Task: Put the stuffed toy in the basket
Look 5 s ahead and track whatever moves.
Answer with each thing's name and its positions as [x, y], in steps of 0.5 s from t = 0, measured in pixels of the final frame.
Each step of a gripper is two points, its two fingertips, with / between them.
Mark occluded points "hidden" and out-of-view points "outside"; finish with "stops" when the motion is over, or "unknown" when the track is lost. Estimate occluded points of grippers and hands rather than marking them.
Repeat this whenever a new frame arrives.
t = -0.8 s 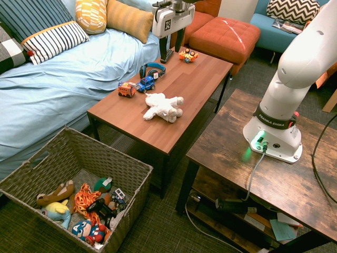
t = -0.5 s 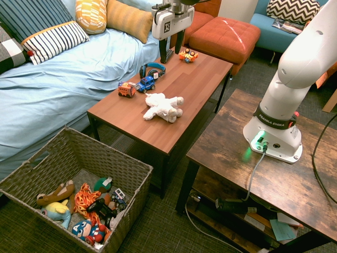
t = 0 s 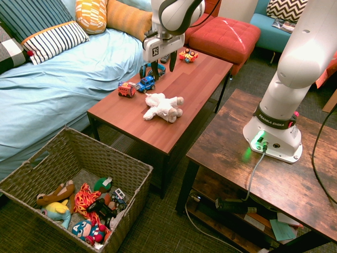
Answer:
white stuffed animal: [163, 107] [163, 107] [163, 107] [163, 107] [162, 106] [156, 102] [136, 92] [112, 103] [89, 137] [80, 159] [78, 166]
gripper: [170, 71]/[158, 79] [166, 87]/[154, 94] [164, 96]/[152, 104] [165, 102]/[154, 109] [163, 104]/[155, 109] [155, 99]/[152, 101] [131, 88]/[129, 90] [107, 99]/[105, 101] [85, 132]/[82, 135] [78, 156]/[75, 158] [78, 164]/[75, 167]

